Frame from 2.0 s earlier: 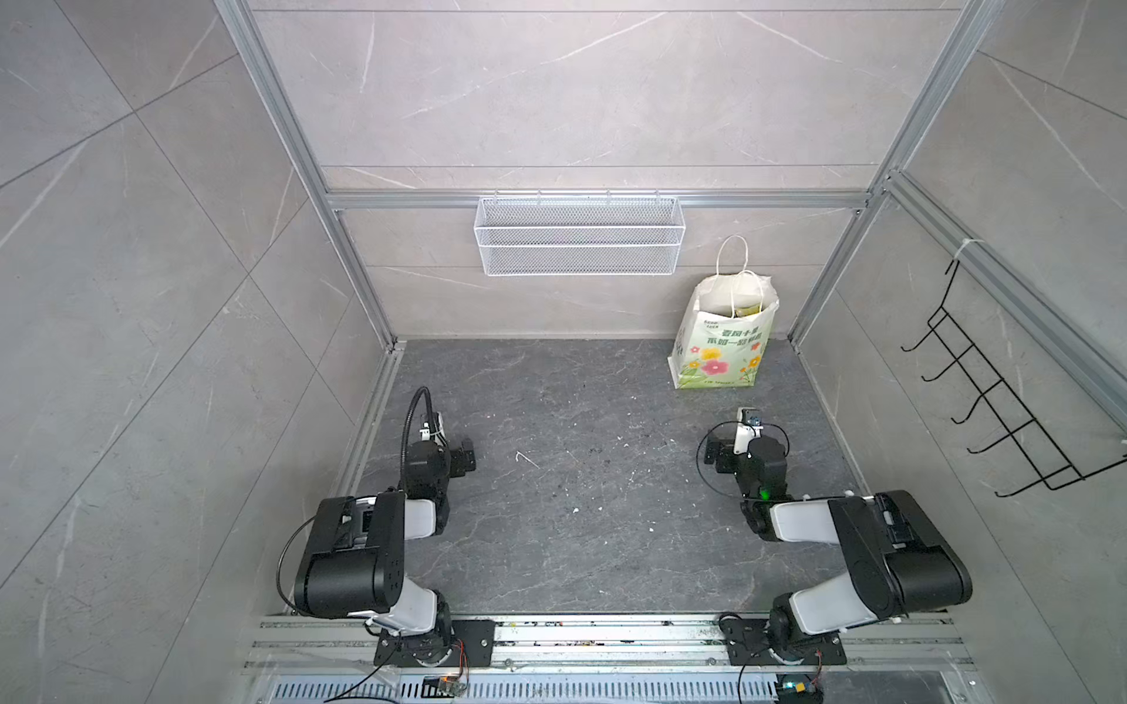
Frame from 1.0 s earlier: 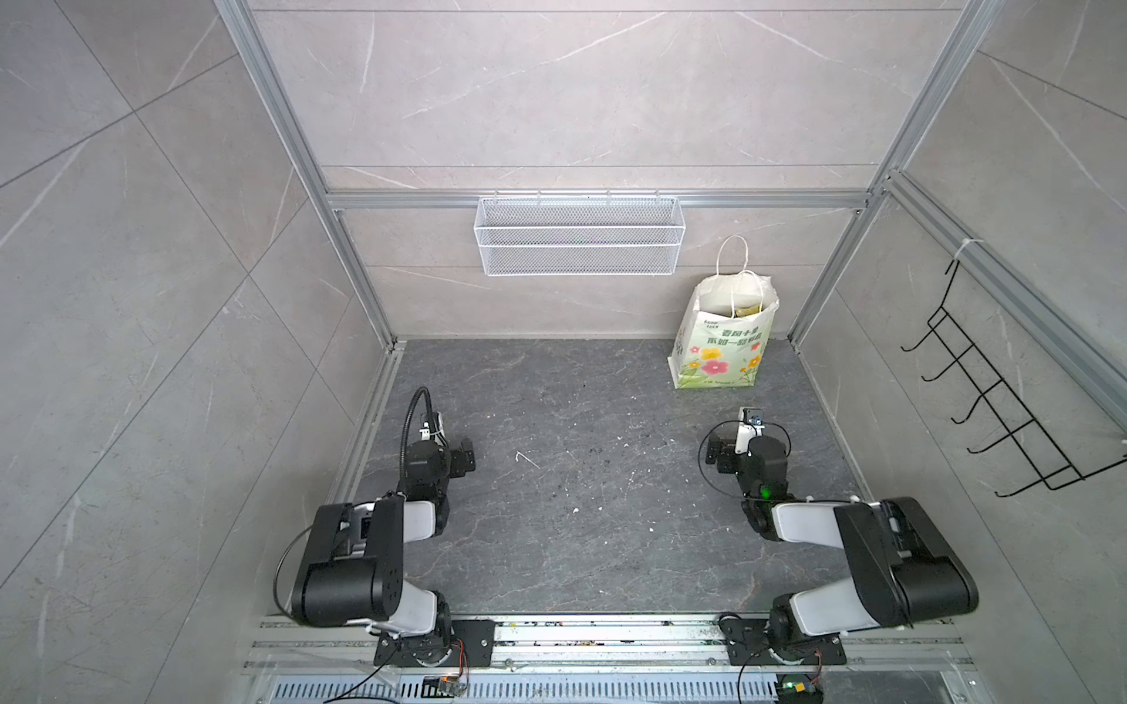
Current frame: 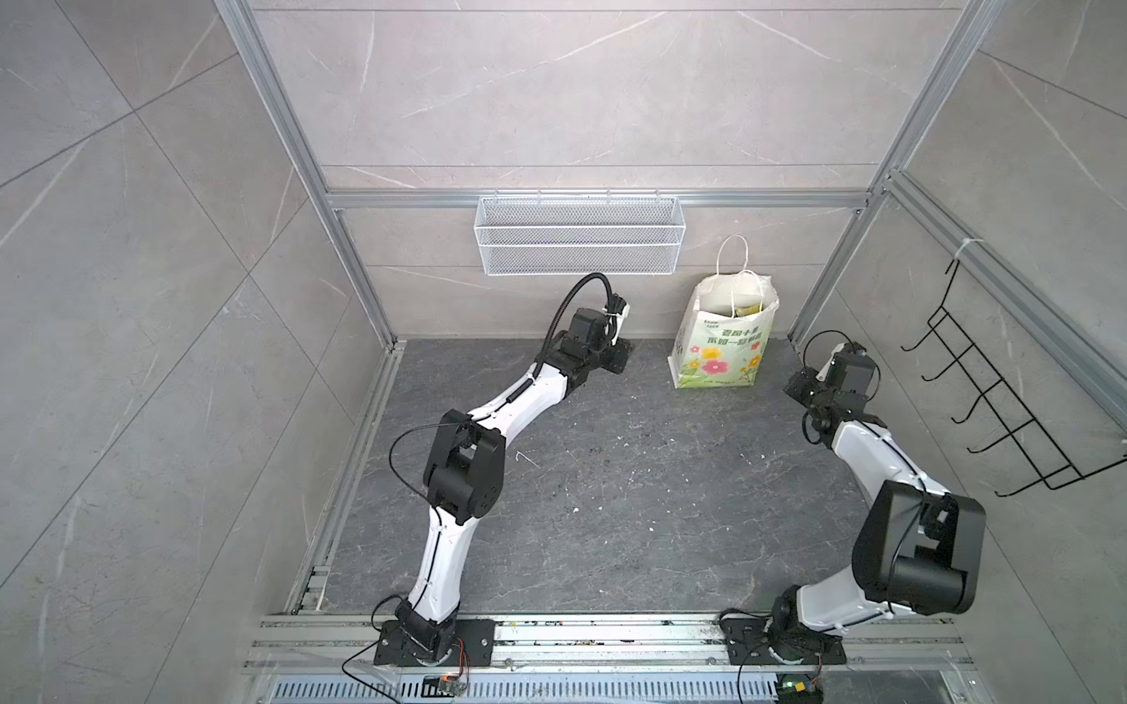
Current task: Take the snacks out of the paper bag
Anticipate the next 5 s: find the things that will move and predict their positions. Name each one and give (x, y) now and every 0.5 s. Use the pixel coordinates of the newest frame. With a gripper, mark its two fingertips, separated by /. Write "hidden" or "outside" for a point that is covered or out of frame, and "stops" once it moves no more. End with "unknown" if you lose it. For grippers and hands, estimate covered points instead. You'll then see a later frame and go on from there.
white floral paper bag: (724, 331) (724, 331) (724, 331) (724, 331) (703, 336) (667, 354) (635, 370) (602, 386) (580, 398) stops
yellow snack packet: (745, 320) (745, 320) (745, 320) (745, 320) (724, 326) (687, 342) (654, 359) (622, 377) (601, 388) stops
left gripper: (625, 345)/(632, 350) (625, 347)/(632, 353) (620, 357)/(627, 363) (627, 347)/(634, 352) (588, 354)/(597, 359) (578, 358)/(585, 365) (559, 369)/(565, 377) (538, 381)/(542, 391) (525, 366)/(527, 378) (527, 310)/(523, 324) (559, 335)/(548, 348)
right gripper: (787, 377)/(796, 370) (783, 343)/(788, 334) (773, 322)/(777, 313) (766, 347)/(770, 338) (743, 359)/(747, 350) (711, 369)/(714, 361) (680, 385)/(683, 376) (650, 403)/(651, 393) (629, 409)/(630, 399) (622, 398)/(623, 389) (635, 393)/(637, 385)

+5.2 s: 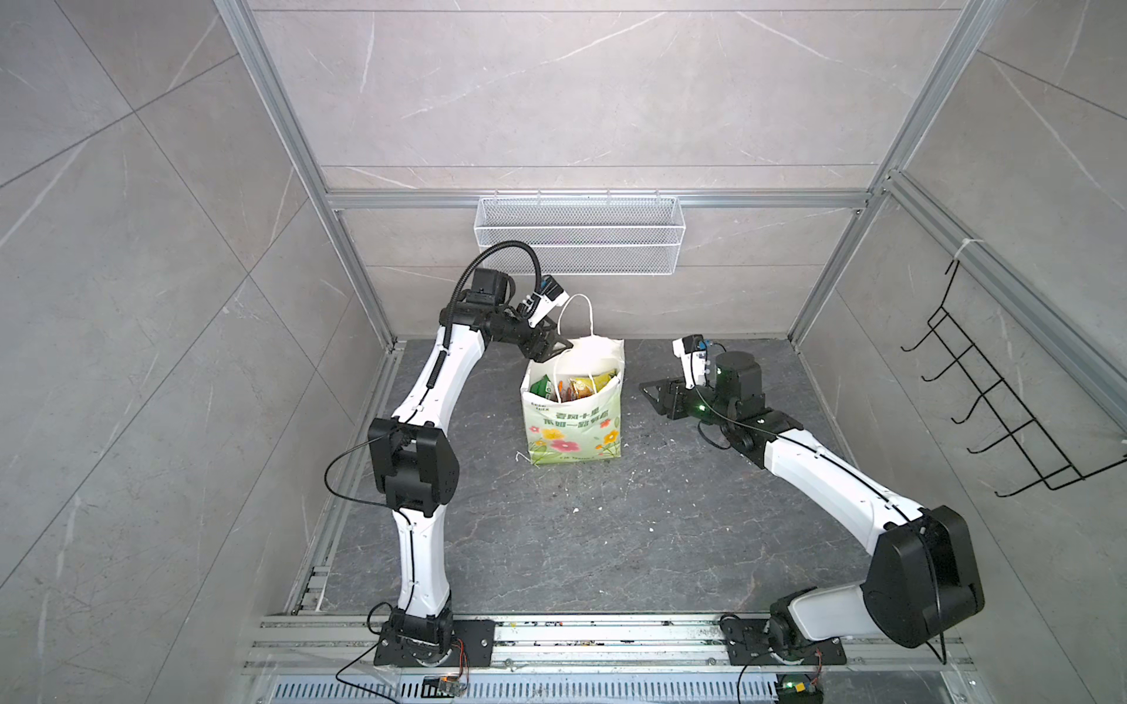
white floral paper bag: (574, 401) (574, 401) (574, 402) (574, 403) (568, 401) (574, 407) (582, 413) (586, 418) stops
yellow snack packet: (597, 391) (597, 391) (597, 391) (596, 393) (591, 394) (598, 401) (607, 409) (611, 417) (611, 419) stops
teal snack packet: hidden hidden hidden hidden (570, 405) (577, 411) (584, 419) (590, 427) (592, 431) stops
left gripper: (572, 345)/(558, 357) (574, 353)/(556, 365) (568, 360)/(548, 370) (565, 363)/(552, 370) (564, 366)/(556, 371) (570, 377)/(563, 382) (577, 389)/(570, 395) (584, 399)/(577, 404) (588, 405)/(581, 410) stops
right gripper: (641, 391)/(643, 384) (644, 389)/(646, 382) (637, 408)/(639, 401) (611, 478)/(613, 471) (591, 451)/(594, 442) (620, 428)/(624, 419) (650, 403)/(654, 394) (642, 381)/(647, 373) (602, 419)/(609, 410) (612, 401)/(619, 391) (624, 395)/(631, 383)

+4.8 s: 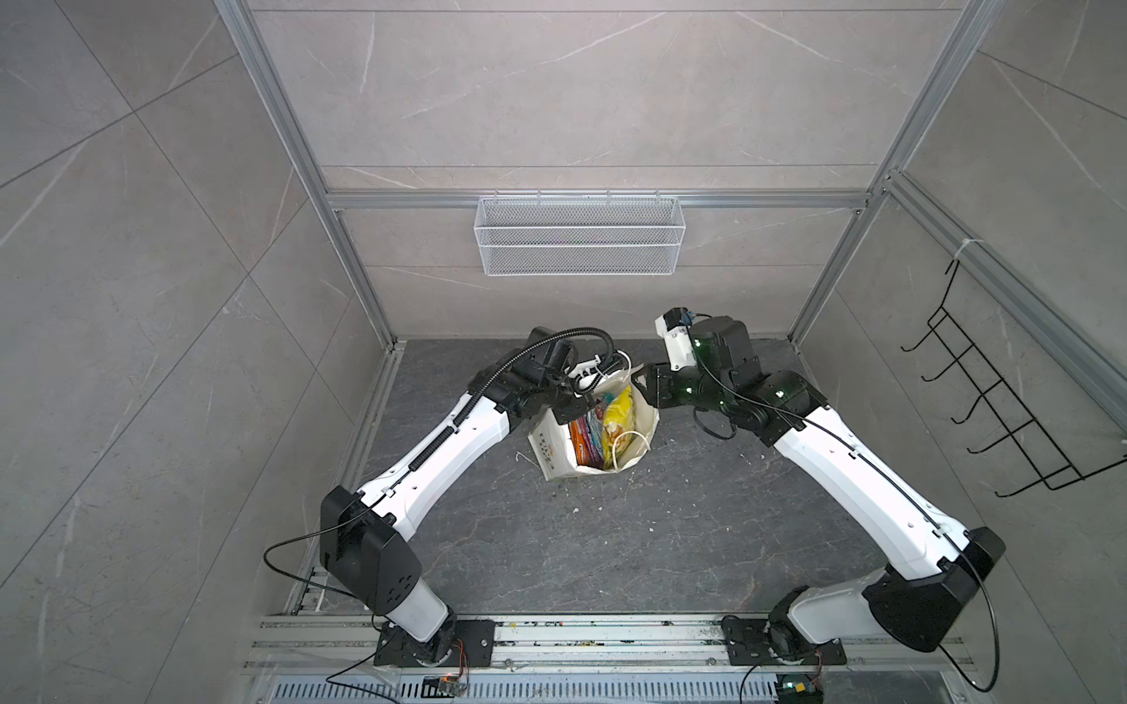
yellow snack packet: (618, 424) (616, 426) (615, 426) (616, 426) (619, 418) (637, 389) (694, 349) (745, 345) (755, 383) (785, 399) (781, 406)
right gripper: (630, 382)/(636, 371) (615, 414)/(623, 401) (604, 427)/(615, 414) (613, 429)/(620, 417) (624, 416)/(628, 410) (650, 389)/(654, 383) (703, 357)/(708, 352) (739, 347)/(744, 342) (732, 369)/(739, 365) (728, 387)/(741, 386) (727, 356)/(757, 361)

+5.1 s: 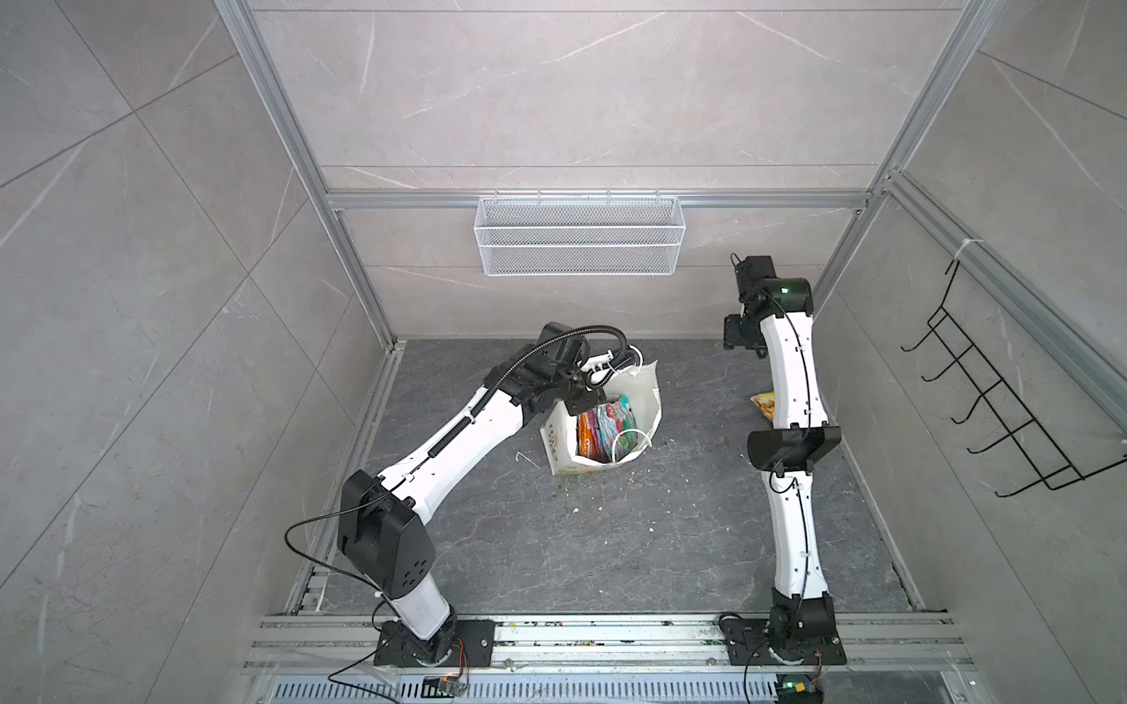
right gripper: (727, 347)/(761, 354) (753, 389)/(769, 376) (778, 431)/(777, 398) (761, 427)/(773, 406) (760, 417)/(775, 398) (756, 421)/(771, 400) (757, 420)/(774, 400) (759, 419)/(776, 400) (738, 405)/(753, 387) (710, 378)/(720, 364) (669, 394)/(678, 384)

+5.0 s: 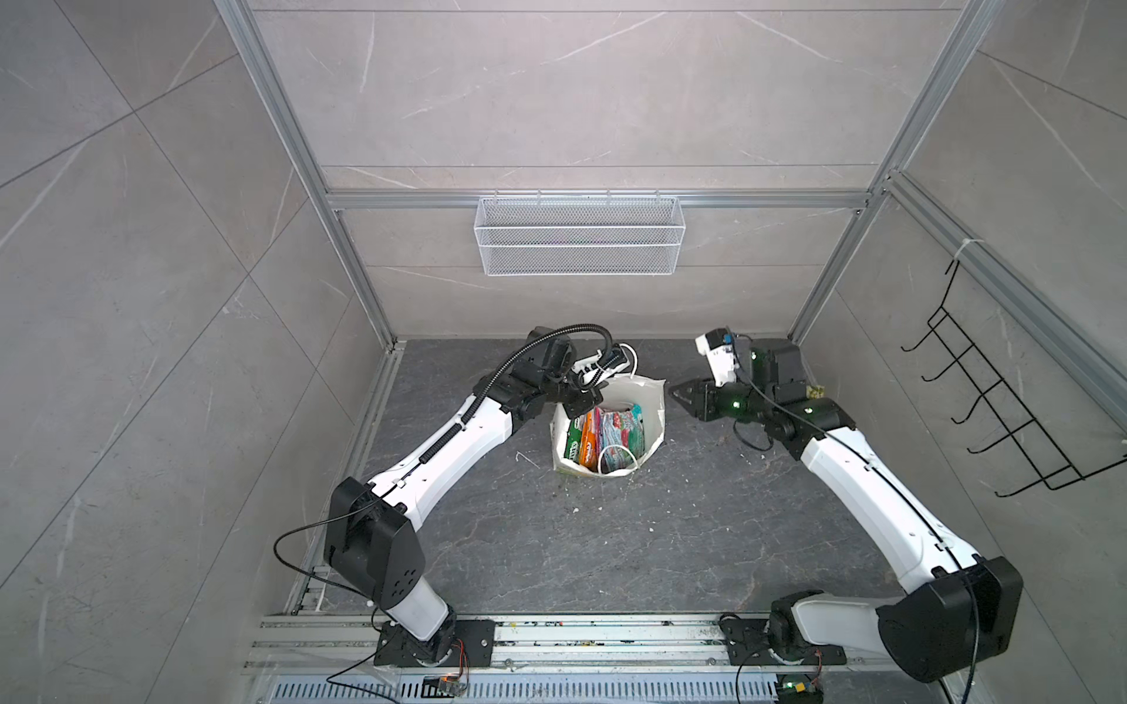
teal snack packet: (625, 433) (624, 437) (620, 438) (605, 420) (611, 423) (616, 431) (615, 435) stops
left gripper: (599, 400)/(592, 405) (598, 407)/(591, 412) (597, 412)/(590, 417) (591, 409)/(584, 415) (596, 415)/(589, 420) (602, 424)/(595, 430) stops
right gripper: (669, 394)/(678, 384) (670, 461)/(678, 450) (646, 470)/(653, 456) (640, 438)/(646, 424) (665, 408)/(670, 396) (676, 387)/(683, 378) (637, 417)/(646, 406) (605, 442)/(616, 430) (603, 440)/(615, 431) (603, 440)/(615, 432) (612, 436)/(620, 429)

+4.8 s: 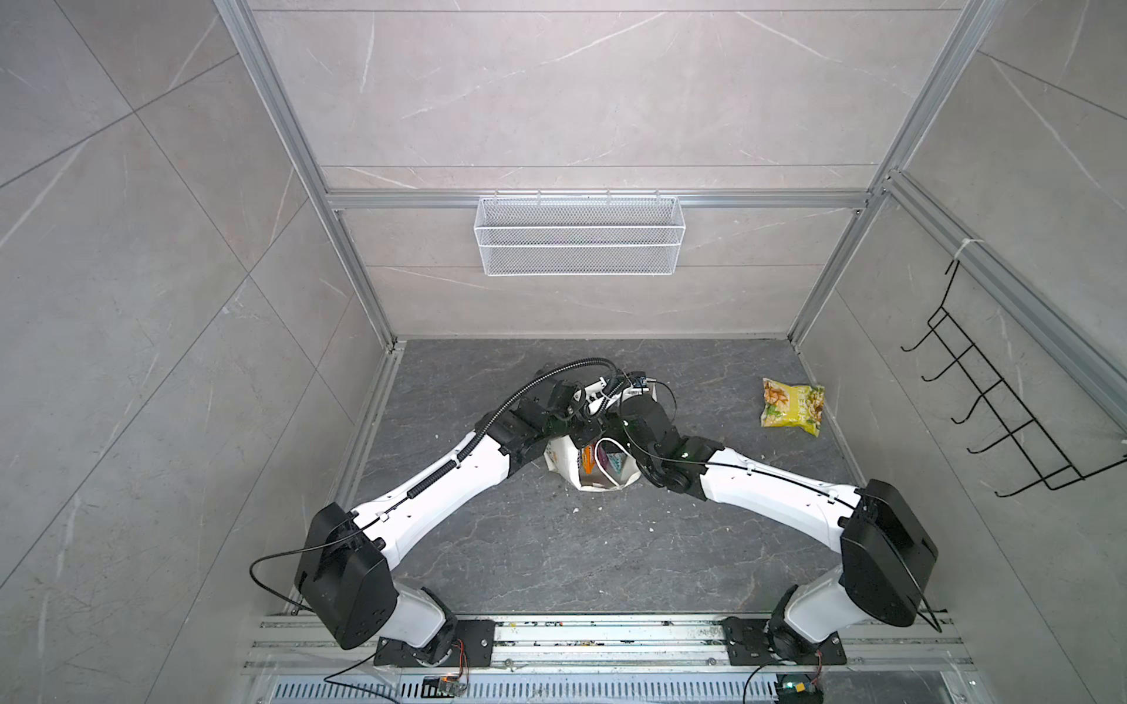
teal snack packet: (616, 444) (616, 442) (616, 440) (618, 438) (621, 433) (624, 428) (631, 421) (653, 405) (675, 389) (732, 372) (717, 387)
right gripper: (608, 440)/(618, 433) (618, 431)/(623, 422) (613, 419)/(622, 412) (602, 442)/(615, 433) (611, 434)/(620, 426) (620, 425)/(626, 419) (632, 416)/(636, 410) (658, 400)/(661, 394) (683, 383)/(687, 378) (728, 365)/(733, 360) (708, 380)/(715, 377)

